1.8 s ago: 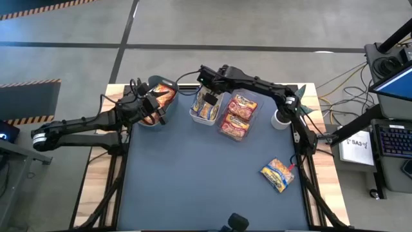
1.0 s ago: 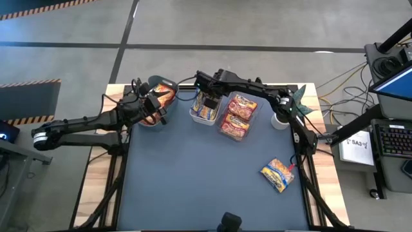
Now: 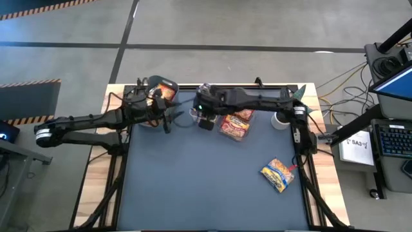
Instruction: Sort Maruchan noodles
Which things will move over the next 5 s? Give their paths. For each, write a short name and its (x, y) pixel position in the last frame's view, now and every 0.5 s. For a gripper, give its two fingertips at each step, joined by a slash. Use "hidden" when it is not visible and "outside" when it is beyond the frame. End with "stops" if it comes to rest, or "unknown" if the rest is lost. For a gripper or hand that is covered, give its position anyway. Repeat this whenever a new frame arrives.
robot's left gripper: (181, 104)/(183, 111) (194, 111)/(197, 116) (203, 109)/(207, 113) (202, 103)/(206, 106) (202, 105)/(206, 108) (204, 107)/(205, 107) (203, 105)/(203, 105) (206, 106)/(206, 106) (200, 126)/(200, 126) (195, 128)/(195, 128) (196, 128)/(196, 128)
robot's right gripper: (205, 109)/(207, 104) (211, 122)/(212, 117) (229, 119)/(231, 114) (231, 126)/(232, 120) (231, 128)/(232, 123) (231, 129)/(232, 124) (231, 129)/(232, 124) (231, 129)/(232, 124) (232, 163)/(232, 159) (275, 166)/(277, 165) (271, 173)/(271, 173)

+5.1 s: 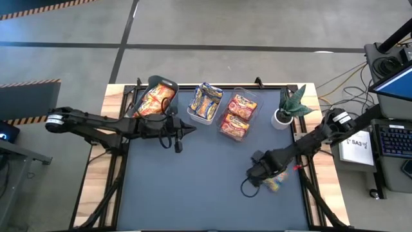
blue and yellow noodle packet: (271, 175) (245, 168) (235, 166) (235, 166) (235, 166) (233, 166) (231, 165) (229, 165) stops
robot's left gripper: (196, 128)/(196, 128) (199, 133)/(199, 133) (212, 147)/(212, 147) (225, 156)/(225, 156) (227, 159)/(227, 159) (225, 159)/(225, 159) (220, 163)/(220, 163) (219, 163)/(219, 163) stops
robot's right gripper: (265, 173)/(265, 173) (238, 158)/(238, 158) (251, 157)/(251, 157) (248, 159)/(248, 159) (245, 165)/(249, 161) (239, 167)/(244, 161) (235, 167)/(240, 162) (233, 167)/(239, 162) (230, 167)/(234, 162) (228, 166)/(231, 162) (229, 165)/(231, 163)

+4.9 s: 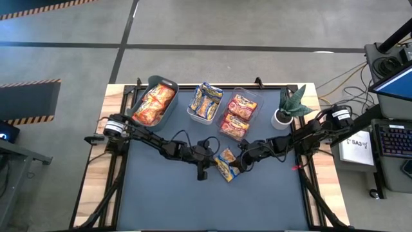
blue and yellow noodle packet: (227, 164) (227, 163) (220, 160) (213, 157) (210, 156) (210, 155) (208, 138) (203, 111) (209, 95) stops
robot's left gripper: (217, 163)/(217, 163) (214, 160)/(214, 160) (207, 152)/(207, 152) (203, 148)/(202, 157) (209, 149)/(209, 160) (211, 153)/(211, 157) (208, 152)/(208, 155) (199, 113)/(200, 116) (202, 99)/(204, 101) (204, 101)/(206, 103) (203, 102)/(205, 104)
robot's right gripper: (229, 165)/(231, 163) (229, 164)/(230, 161) (224, 164)/(224, 159) (218, 159)/(218, 154) (217, 159)/(216, 153) (216, 159)/(216, 152) (218, 159)/(218, 148) (225, 141)/(228, 128) stops

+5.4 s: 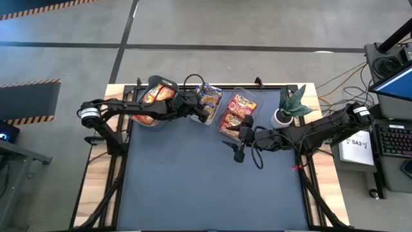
robot's left gripper: (202, 102)/(205, 104) (200, 98)/(205, 102) (199, 102)/(202, 108) (191, 114)/(193, 121) (173, 118)/(174, 126) (161, 118)/(162, 126) (162, 121)/(163, 128) (163, 122)/(164, 129) stops
robot's right gripper: (222, 141)/(226, 129) (222, 141)/(226, 129) (224, 142)/(227, 131) (225, 123)/(227, 120) (222, 121)/(222, 121) (230, 118)/(230, 118) (248, 119)/(248, 119) (261, 124)/(261, 124) (260, 128)/(260, 128) (257, 134)/(257, 134) (256, 135)/(256, 135)

